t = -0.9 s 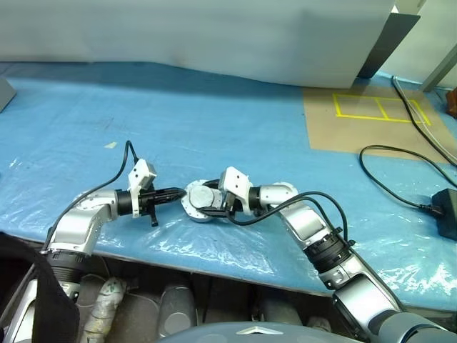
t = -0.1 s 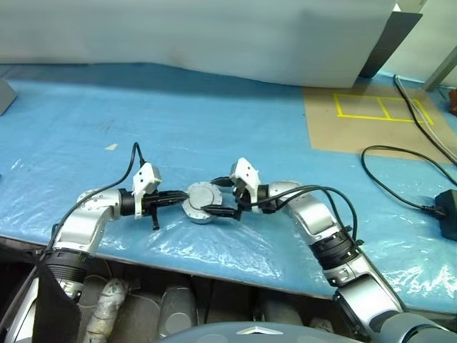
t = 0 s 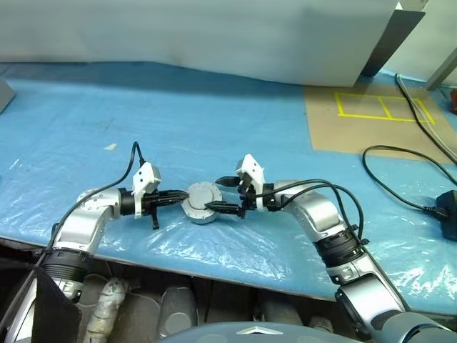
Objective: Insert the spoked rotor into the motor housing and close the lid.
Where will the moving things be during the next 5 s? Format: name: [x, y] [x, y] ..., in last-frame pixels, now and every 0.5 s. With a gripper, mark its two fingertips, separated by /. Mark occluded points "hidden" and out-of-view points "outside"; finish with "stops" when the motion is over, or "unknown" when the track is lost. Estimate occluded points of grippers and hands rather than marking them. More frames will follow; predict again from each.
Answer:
round silver motor housing with lid: [202, 202] [202, 202] [201, 203] [200, 204] [200, 204] [198, 205] [198, 204] [199, 202] [212, 176] [213, 147] [211, 142]
left gripper: [189, 195]/[186, 193] [190, 194]/[188, 193] [190, 194]/[187, 192] [190, 193]/[187, 191] [189, 192]/[186, 190] [188, 189]/[185, 189] [189, 194]/[185, 194] [184, 192]/[181, 192] [182, 187]/[179, 188] [188, 185]/[186, 188] [201, 171]/[197, 177]
right gripper: [204, 205]/[215, 182] [219, 197]/[226, 196] [219, 200]/[225, 203] [216, 205]/[220, 208] [208, 208]/[213, 211] [212, 207]/[216, 210] [212, 199]/[216, 205] [214, 194]/[217, 201] [228, 171]/[230, 180] [231, 144]/[233, 154] [230, 139]/[232, 150]

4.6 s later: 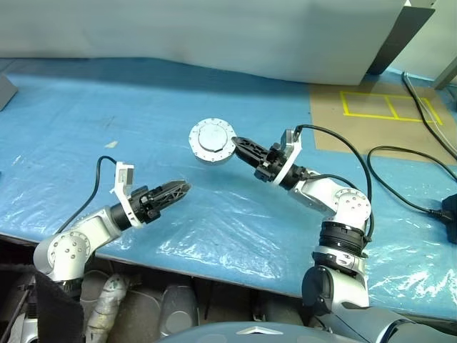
round silver motor housing with lid: [213, 141] [211, 143] [209, 145] [210, 147] [207, 151] [212, 150] [178, 131] [154, 149] [142, 146] [147, 144] [140, 146]
left gripper: [190, 184]/[188, 188] [204, 167]/[199, 174] [217, 150]/[211, 161] [224, 139]/[217, 152] [218, 139]/[212, 153] [221, 139]/[215, 152] [185, 119]/[182, 134] [160, 138]/[158, 151] [141, 131]/[144, 145] [118, 131]/[120, 144] [238, 148]/[219, 131]
right gripper: [231, 139]/[233, 149] [230, 139]/[232, 150] [229, 140]/[231, 151] [228, 141]/[231, 152] [226, 145]/[230, 156] [230, 137]/[233, 150] [231, 134]/[233, 147] [226, 136]/[229, 149] [225, 139]/[229, 152] [224, 141]/[228, 152] [248, 136]/[260, 137]

